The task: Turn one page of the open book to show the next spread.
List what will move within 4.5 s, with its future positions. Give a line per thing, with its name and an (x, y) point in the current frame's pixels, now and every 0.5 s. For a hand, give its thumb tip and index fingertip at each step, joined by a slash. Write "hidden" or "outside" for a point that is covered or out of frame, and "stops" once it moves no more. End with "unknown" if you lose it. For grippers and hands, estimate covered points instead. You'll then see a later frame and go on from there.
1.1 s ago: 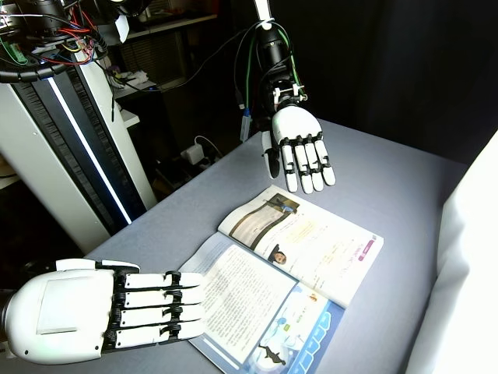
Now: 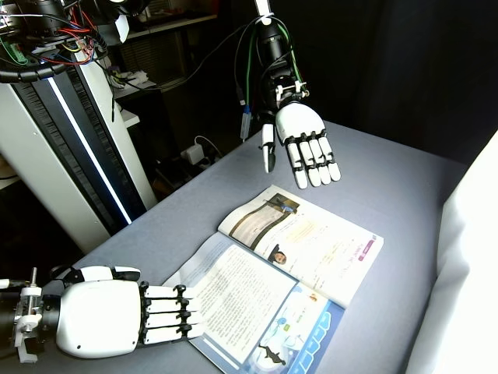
printed book page: (255, 307) (262, 304) (268, 301) (287, 265) (301, 244) (303, 236) (302, 233) (301, 236) (300, 240) (300, 242)
left robot hand: (139, 274)/(197, 292) (149, 272)/(206, 289) (159, 270)/(216, 286) (194, 242)/(247, 251) (220, 195)/(273, 191) (220, 151)/(275, 131) (205, 146)/(257, 125) (186, 178)/(240, 171) (164, 222)/(225, 235) (152, 249)/(216, 273)
right robot hand: (268, 171)/(303, 188) (270, 170)/(305, 186) (272, 169)/(308, 184) (281, 168)/(311, 182) (279, 167)/(311, 182) (274, 167)/(308, 186) (281, 167)/(310, 183) (285, 166)/(313, 176) (284, 162)/(314, 169) (284, 161)/(315, 164)

